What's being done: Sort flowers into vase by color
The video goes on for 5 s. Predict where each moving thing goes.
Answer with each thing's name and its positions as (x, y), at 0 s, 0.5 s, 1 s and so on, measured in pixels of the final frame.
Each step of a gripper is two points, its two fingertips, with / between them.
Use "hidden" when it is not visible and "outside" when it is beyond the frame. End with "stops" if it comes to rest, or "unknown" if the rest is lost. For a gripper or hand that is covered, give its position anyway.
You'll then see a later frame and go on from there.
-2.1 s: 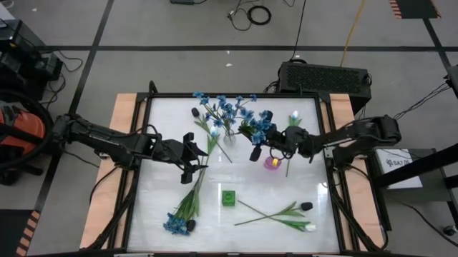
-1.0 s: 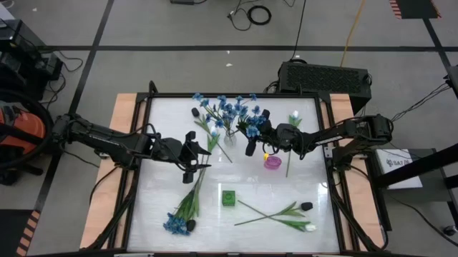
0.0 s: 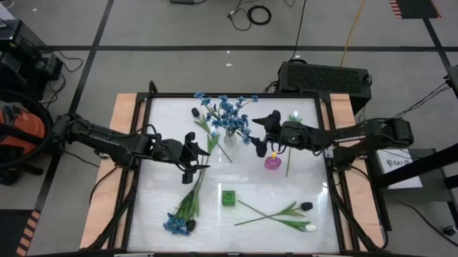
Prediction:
blue flower sprig: (185, 205) (185, 205) (185, 205) (185, 205) (184, 205) (182, 205) (182, 206) (187, 211) (200, 202) (224, 163) (224, 157)
robot's left gripper: (210, 155)/(209, 166) (202, 175)/(200, 186) (193, 191)/(187, 200) (192, 195)/(186, 198) (190, 198)/(183, 201) (188, 199)/(177, 201) (186, 200)/(182, 201) (184, 199)/(183, 200) (200, 197)/(200, 197) (226, 157)/(226, 158) (229, 154)/(229, 154)
robot's right gripper: (245, 135)/(252, 121) (262, 139)/(269, 124) (265, 142)/(271, 127) (266, 144)/(272, 128) (266, 144)/(272, 128) (266, 144)/(272, 128) (266, 144)/(272, 128) (267, 144)/(272, 129) (266, 144)/(270, 128) (267, 160)/(267, 138) (239, 173)/(242, 150)

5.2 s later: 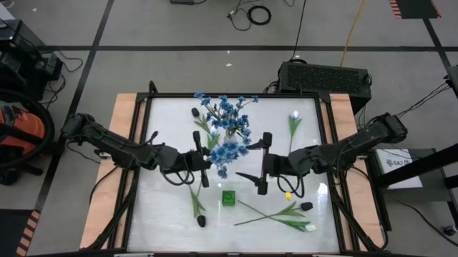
blue flower sprig: (224, 155) (212, 143) (214, 136) (218, 133) (220, 131) (216, 132) (213, 130) (213, 130) (216, 129) stops
robot's left gripper: (227, 152)/(227, 152) (219, 141)/(219, 141) (220, 135)/(220, 135) (224, 134)/(224, 135) (224, 135)/(225, 137) (220, 128)/(224, 137) (220, 130)/(221, 133) (219, 127)/(222, 134) (215, 128)/(220, 140) (207, 129)/(211, 140) (216, 129)/(219, 136)
robot's right gripper: (236, 172)/(239, 149) (249, 166)/(252, 144) stops

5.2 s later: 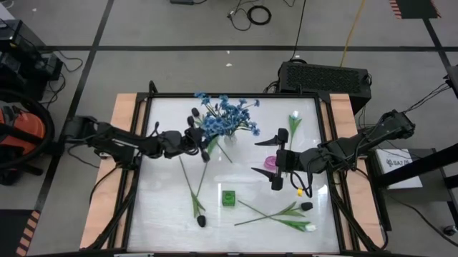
blue flower sprig: (239, 124) (241, 120) (243, 117) stops
blue flower sprig: (218, 128) (221, 126) (226, 125) (230, 124) stops
robot's left gripper: (218, 130)/(220, 133) (219, 132)/(219, 133) (217, 128)/(221, 135) (207, 129)/(211, 138) (199, 136)/(204, 144) (200, 159)/(200, 168) (190, 186)/(184, 196) (190, 186)/(185, 194) (191, 187)/(188, 192) (189, 190)/(189, 191) (189, 199)/(189, 199)
robot's right gripper: (251, 167)/(255, 144) (251, 167)/(255, 144) (251, 167)/(255, 145) (253, 167)/(257, 145) (256, 162)/(261, 142) stops

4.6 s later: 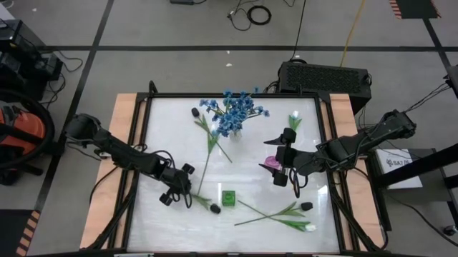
black tulip: (193, 197) (196, 200) (209, 182) (221, 164) (225, 160) (228, 159) (238, 150) (254, 147) (270, 143) (281, 140) (272, 138)
robot's left gripper: (188, 192)/(188, 192) (193, 197)/(193, 198) (212, 162)/(212, 162) (227, 160)/(227, 160) (229, 162)/(229, 163) (230, 162)/(230, 163) (228, 157)/(228, 168) (222, 161)/(221, 173) (221, 159)/(220, 170) (216, 162)/(215, 172) (216, 162)/(215, 172)
robot's right gripper: (259, 163)/(264, 143) (258, 163)/(263, 143) (244, 166)/(249, 144) (227, 168)/(231, 147) (223, 166)/(225, 151) (224, 160)/(224, 158) (237, 156)/(237, 156) (284, 158)/(284, 158) (285, 158)/(285, 158) (276, 148)/(277, 148) (271, 147)/(271, 147)

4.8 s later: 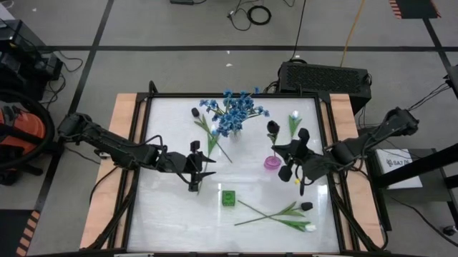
black tulip: (273, 138) (270, 139) (268, 141) (263, 143) (258, 146) stops
robot's left gripper: (216, 162)/(215, 172) (216, 162)/(215, 172) (216, 162)/(215, 172) (216, 162)/(215, 172) (216, 162)/(215, 172) (216, 162)/(215, 172) (213, 163)/(213, 173) (210, 173)/(209, 183) (210, 187)/(209, 197) (213, 190)/(211, 200) (213, 192)/(211, 201)
robot's right gripper: (272, 147)/(272, 147) (271, 147)/(271, 147) (269, 148)/(269, 148) (266, 150)/(266, 149) (266, 151)/(267, 149) (270, 158)/(273, 152) (275, 166)/(277, 159) (284, 201)/(284, 194) (288, 216)/(288, 209) (290, 215)/(290, 208) (291, 214)/(292, 207)

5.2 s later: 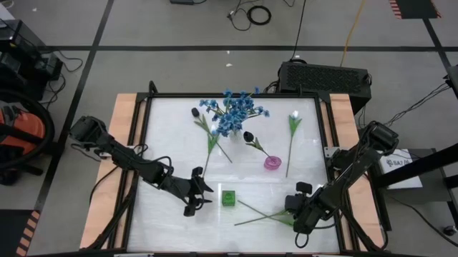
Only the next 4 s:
black tulip: (280, 213) (281, 214) (283, 198) (285, 193) (283, 196) stops
robot's left gripper: (213, 192)/(211, 201) (213, 192)/(212, 201) (216, 192)/(214, 202) (224, 193)/(221, 204) (239, 198)/(237, 211) (247, 189)/(245, 205) (247, 185)/(246, 198) (246, 190)/(246, 196) (246, 193)/(246, 193)
robot's right gripper: (293, 214)/(293, 207) (294, 212)/(295, 209) (298, 201)/(298, 201) (304, 197)/(304, 197) (301, 198)/(301, 198) stops

